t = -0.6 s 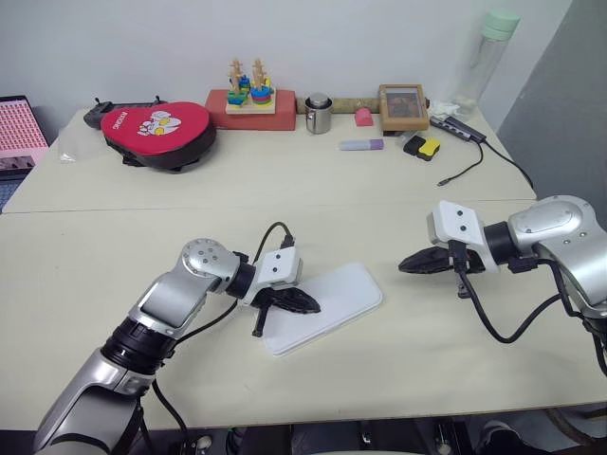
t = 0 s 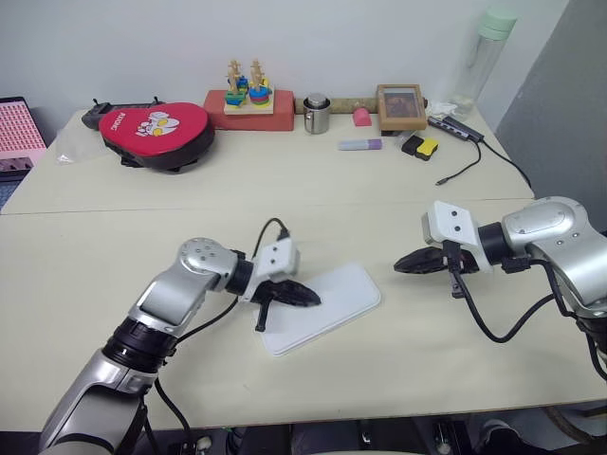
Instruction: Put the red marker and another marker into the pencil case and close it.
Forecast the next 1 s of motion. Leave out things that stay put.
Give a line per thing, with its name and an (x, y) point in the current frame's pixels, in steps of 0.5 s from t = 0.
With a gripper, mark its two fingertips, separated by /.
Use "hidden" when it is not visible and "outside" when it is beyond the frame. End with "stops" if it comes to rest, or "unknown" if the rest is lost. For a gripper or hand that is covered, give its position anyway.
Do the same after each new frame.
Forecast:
left gripper: (319, 304)/(321, 301) (263, 244)/(261, 240) (187, 266)/(184, 264)
right gripper: (395, 269)/(395, 266) (385, 264)/(386, 261) (376, 231)/(377, 228)

